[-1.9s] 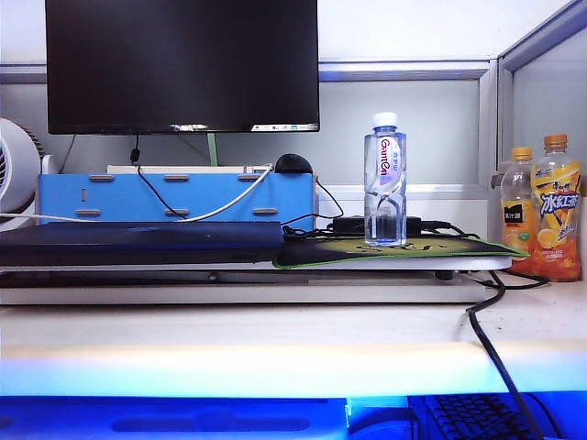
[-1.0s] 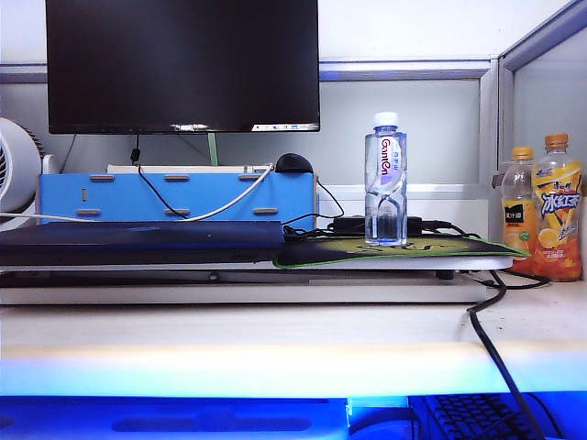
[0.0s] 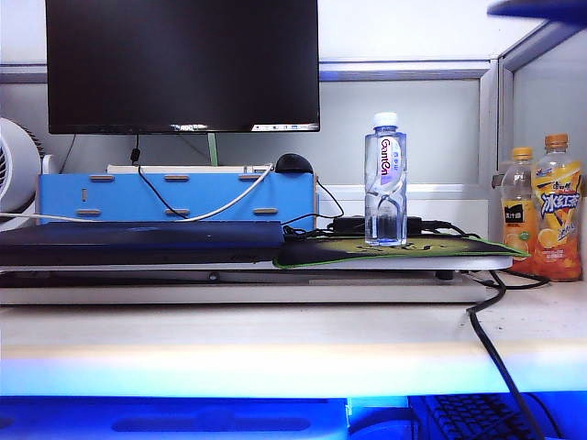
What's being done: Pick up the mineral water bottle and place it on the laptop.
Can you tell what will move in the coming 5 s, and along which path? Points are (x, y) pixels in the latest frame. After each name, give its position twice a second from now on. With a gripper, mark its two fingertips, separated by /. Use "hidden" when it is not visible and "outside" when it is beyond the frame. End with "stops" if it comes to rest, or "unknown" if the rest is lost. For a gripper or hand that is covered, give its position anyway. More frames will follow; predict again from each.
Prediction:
clear mineral water bottle: (385, 181) (385, 181) (385, 181) (385, 181) (385, 181) (385, 181) (386, 181) (387, 181) (327, 90) (253, 72) (209, 110)
robot's right gripper: outside/(492, 4) (457, 5)/(511, 39) (388, 84)/(447, 88) (360, 137)/(413, 133) (360, 160)/(411, 152) (362, 175)/(411, 166) (360, 179)/(409, 171) (374, 179)/(394, 176) (340, 76)/(359, 76) (240, 54)/(259, 60) (193, 106)/(214, 111)

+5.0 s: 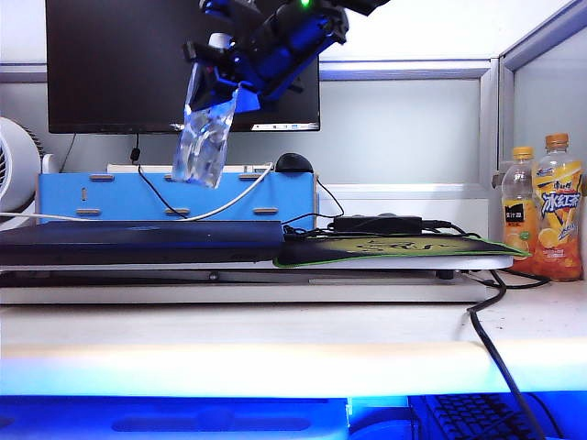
clear mineral water bottle: (207, 112) (194, 152) (191, 158) stops
robot's right gripper: (193, 108)/(213, 112) (178, 153)/(199, 155) (159, 145)/(210, 148) (166, 14)/(223, 26) outside outside outside outside outside outside outside

